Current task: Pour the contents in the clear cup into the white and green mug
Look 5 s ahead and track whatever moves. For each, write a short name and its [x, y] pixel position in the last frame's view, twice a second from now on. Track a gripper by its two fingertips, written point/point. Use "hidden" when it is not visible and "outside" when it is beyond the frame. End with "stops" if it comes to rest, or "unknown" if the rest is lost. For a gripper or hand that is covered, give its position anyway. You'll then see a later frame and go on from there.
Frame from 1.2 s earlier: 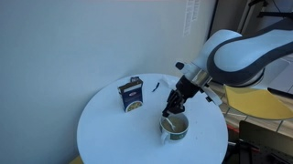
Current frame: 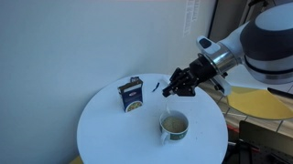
white plastic spoon: [167, 105] [167, 100] [169, 95] [171, 91] [170, 84] [175, 88] [185, 94] [193, 91] [189, 93] [189, 99] [189, 105]
gripper: [164, 93]/[164, 95] [167, 88]/[168, 90] [173, 80]/[174, 83] [175, 79]/[176, 81] [173, 67]/[173, 69] [172, 78]/[172, 78] [182, 84]/[181, 84] [187, 83]/[186, 83] [183, 84]/[182, 84] [183, 92]/[181, 92] [183, 98]/[182, 98]

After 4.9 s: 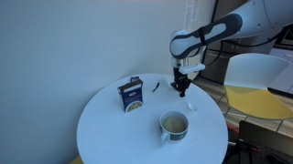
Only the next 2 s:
gripper: [183, 97]/[182, 97] [184, 99]/[181, 100] [187, 91]/[178, 96] [194, 73]/[184, 79] [200, 67]/[190, 72]

